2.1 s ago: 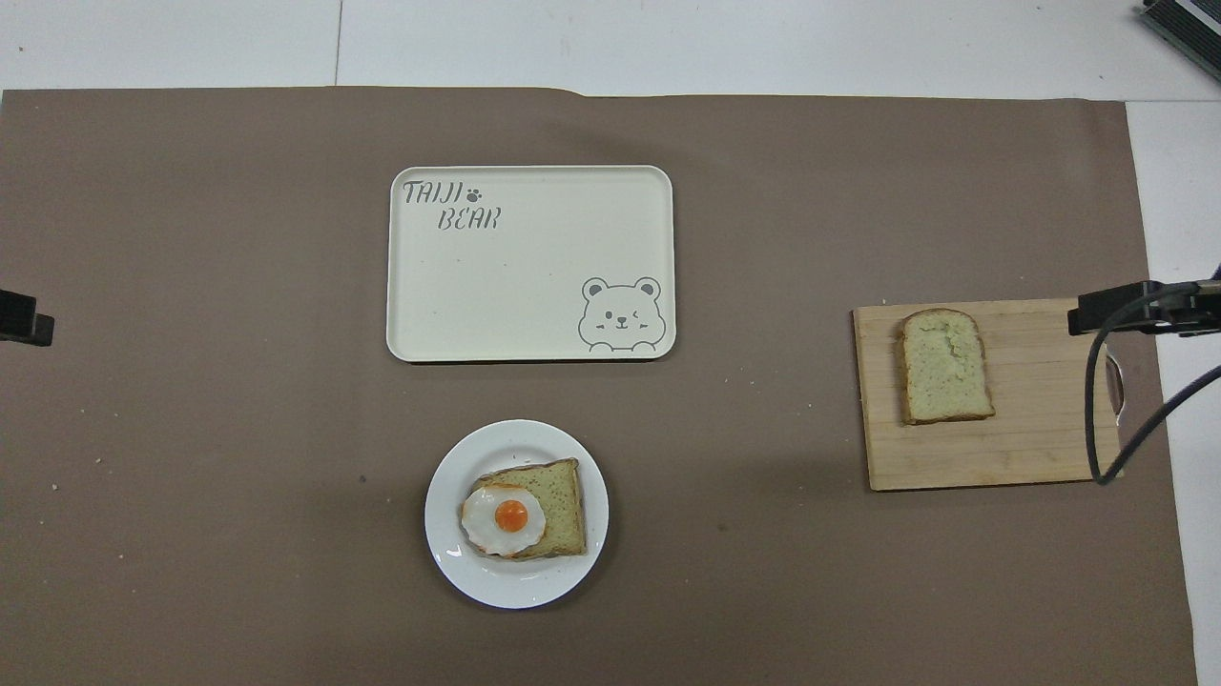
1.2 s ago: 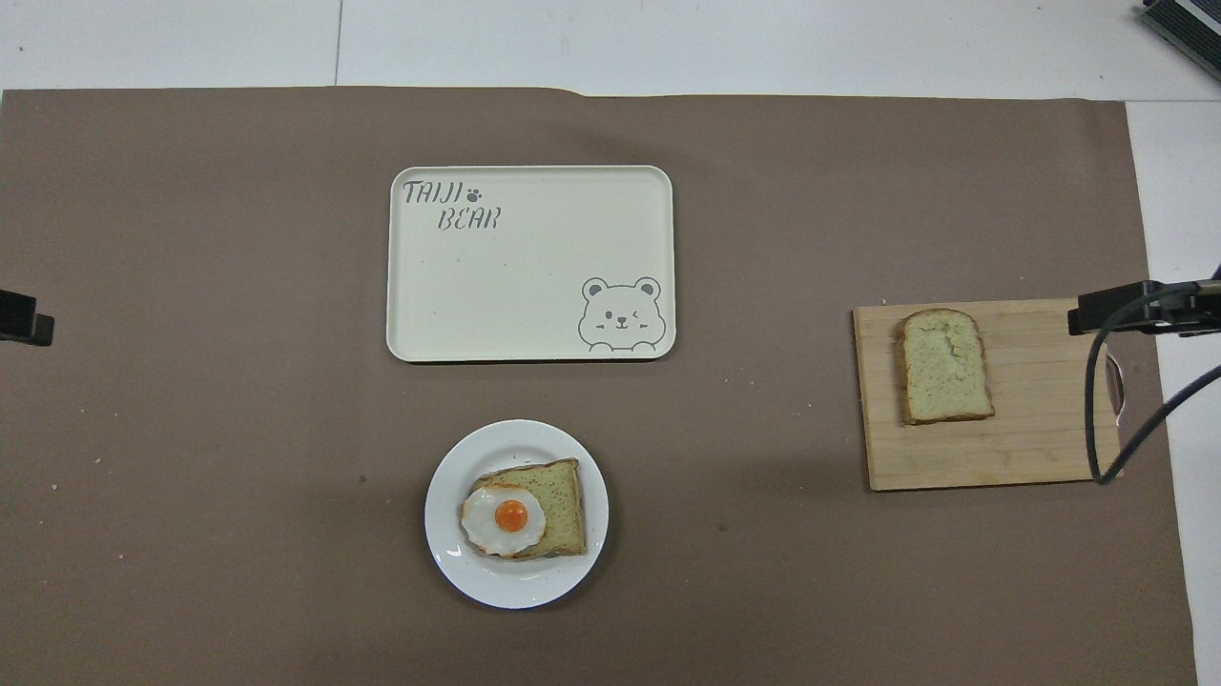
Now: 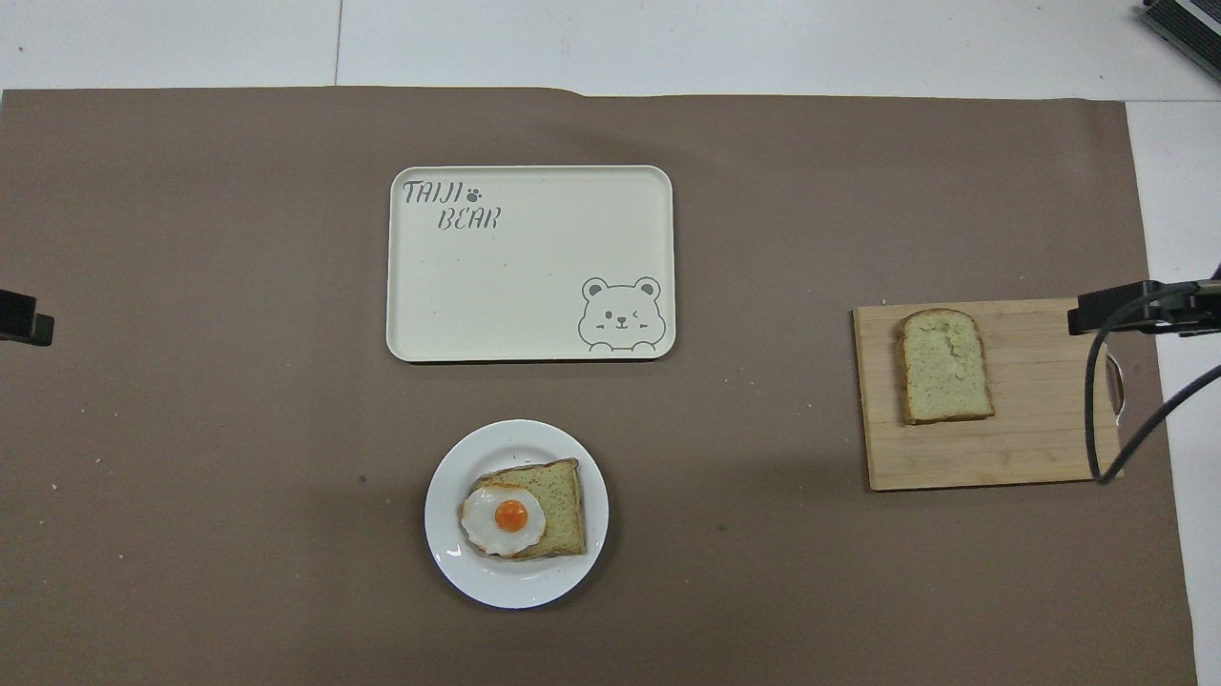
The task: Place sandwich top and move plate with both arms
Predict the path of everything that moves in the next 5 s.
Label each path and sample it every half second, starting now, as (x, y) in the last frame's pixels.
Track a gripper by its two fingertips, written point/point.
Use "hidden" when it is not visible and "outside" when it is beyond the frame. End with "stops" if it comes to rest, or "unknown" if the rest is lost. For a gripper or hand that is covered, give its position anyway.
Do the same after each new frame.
robot's right gripper: (1180, 324)/(1078, 323) (1176, 324)/(1074, 323) (1159, 325)/(1058, 325) (1124, 320)/(1029, 320) (1088, 309)/(1000, 309) (1034, 283)/(955, 283) (1005, 288)/(935, 290) (988, 315)/(930, 314) (980, 333)/(923, 332) (960, 332)/(942, 332) (956, 331)/(947, 331)

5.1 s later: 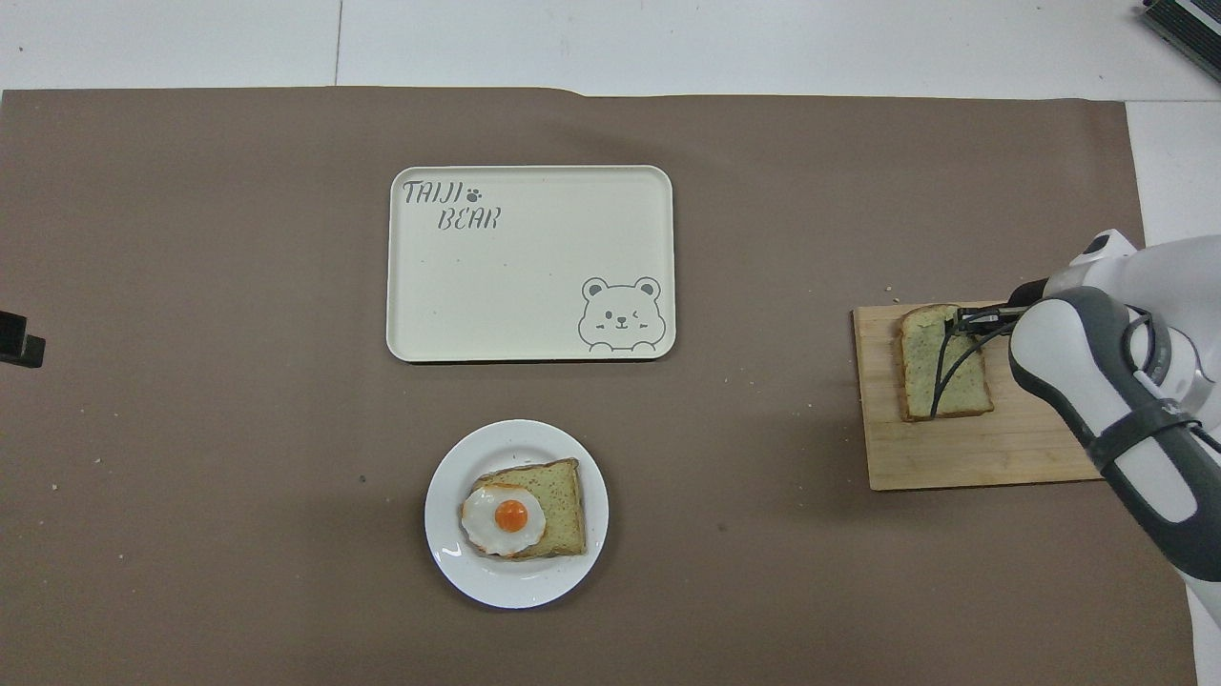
plain bread slice: (942, 362) (935, 339) (935, 340) (812, 359) (673, 373) (629, 400) (544, 453) (506, 470) stops
robot's left gripper: (23, 351)/outside (23, 351)/outside (27, 351)/outside (40, 350)/outside (45, 350)/outside (45, 347)/outside (44, 345)/outside (45, 344)/outside (66, 346)/outside stops
robot's right gripper: (956, 329)/(947, 329) (954, 305)/(945, 306) (945, 308)/(935, 309) (805, 326)/(794, 326) (696, 335)/(685, 334) (604, 392)/(592, 390) (545, 428)/(534, 427) (526, 433)/(515, 432) (534, 433)/(523, 433) (552, 437)/(524, 434) (602, 411)/(534, 418)

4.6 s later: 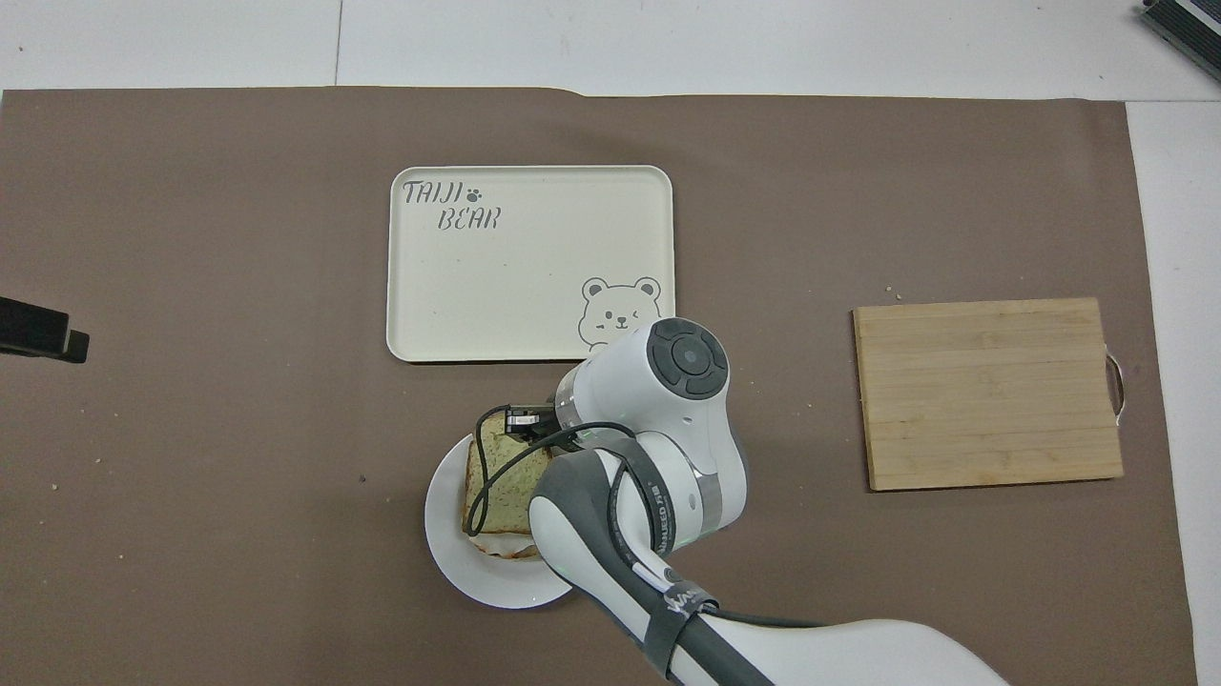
plain bread slice: (509, 476) (509, 472) (511, 471) (511, 471) (511, 471) (511, 471) (511, 471) (511, 471) (513, 471) (517, 467) (495, 408)
white round plate: (517, 514) (517, 514) (517, 514) (517, 514) (517, 514) (517, 514) (517, 514) (518, 514) (520, 514) (520, 512) (501, 455)
bread slice with fried egg: (525, 511) (525, 511) (525, 511) (525, 511) (525, 511) (525, 511) (525, 511) (525, 511) (528, 511) (529, 507) (512, 450)
robot's left gripper: (72, 346)/outside (75, 349)/outside (124, 352)/(20, 353) (257, 386)/(187, 389) (332, 419)/(285, 419) (395, 458)/(363, 452) (436, 466)/(411, 462) (447, 480)/(435, 477) (454, 491)/(446, 489) (452, 489)/(450, 488) (421, 434)/(420, 434)
robot's right gripper: (558, 435)/(523, 433) (608, 405)/(539, 413) (717, 340)/(641, 347) (800, 303)/(719, 307) (894, 278)/(804, 274) (968, 300)/(872, 290) (1080, 326)/(979, 313) (1121, 342)/(1018, 337) (1152, 370)/(1049, 367) (1179, 369)/(1076, 364) (1178, 342)/(1073, 343)

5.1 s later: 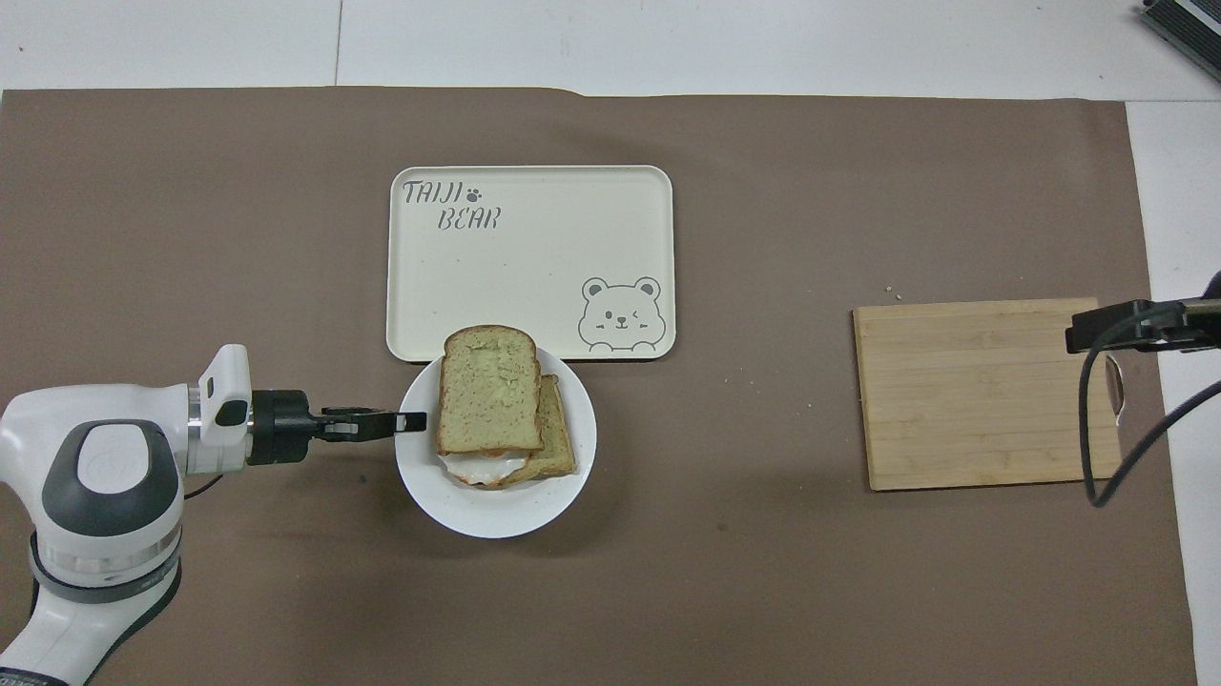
plain bread slice: (488, 391) (486, 313) (500, 229) (514, 199) (519, 212) (519, 223) stops
white round plate: (496, 438) (496, 361) (512, 273) (526, 241) (530, 253) stops
bread slice with fried egg: (507, 433) (509, 355) (524, 268) (537, 236) (541, 249) (541, 259) stops
robot's left gripper: (419, 412)/(418, 412) (416, 300)/(414, 300) (439, 238)/(438, 238) (460, 235)/(458, 235) (465, 247)/(463, 248) (460, 258)/(449, 260) (434, 252)/(414, 255) (336, 231)/(278, 221) (199, 240)/(115, 209) (112, 283)/(8, 244) (53, 345)/outside

